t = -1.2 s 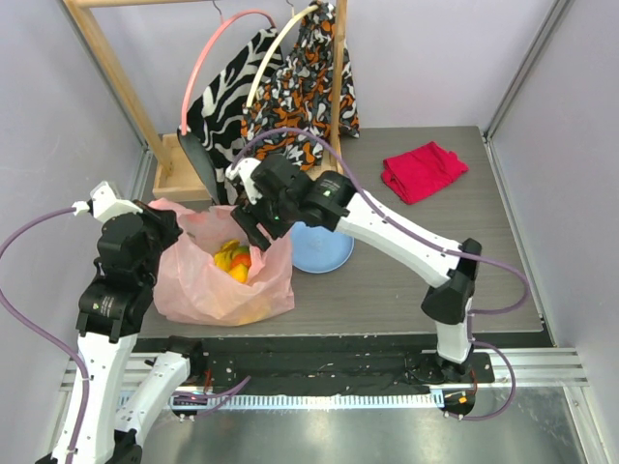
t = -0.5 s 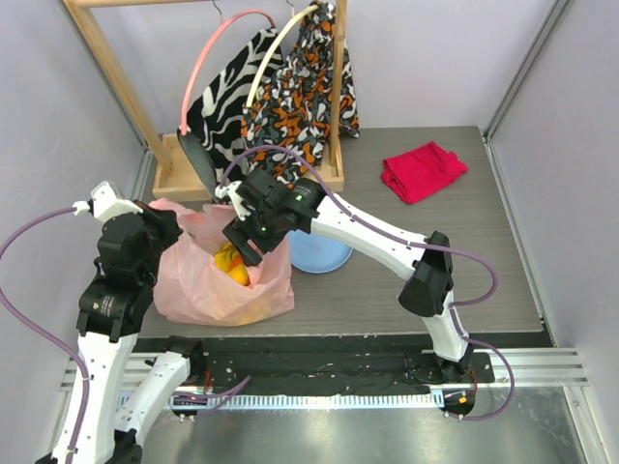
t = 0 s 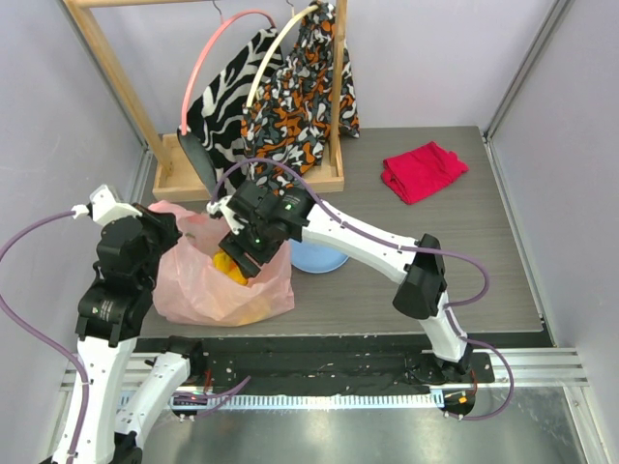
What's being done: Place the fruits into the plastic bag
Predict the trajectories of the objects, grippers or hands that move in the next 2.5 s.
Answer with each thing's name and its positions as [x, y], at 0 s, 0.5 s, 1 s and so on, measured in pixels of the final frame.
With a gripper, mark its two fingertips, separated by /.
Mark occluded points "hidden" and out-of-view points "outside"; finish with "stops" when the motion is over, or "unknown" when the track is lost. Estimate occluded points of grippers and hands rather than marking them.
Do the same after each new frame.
pink plastic bag: [222, 267] [215, 256] [209, 251] stops
robot's left gripper: [170, 215]/[171, 214] [156, 208]/[157, 207] [136, 197]/[137, 196] [123, 226]/[160, 202] [98, 231]/[137, 204] [101, 237]/[140, 211]
robot's right gripper: [247, 275]/[260, 258] [243, 232]/[243, 232] [247, 211]/[247, 210] [247, 234]/[271, 203] [380, 186]/[419, 185] [402, 198]/[440, 205]

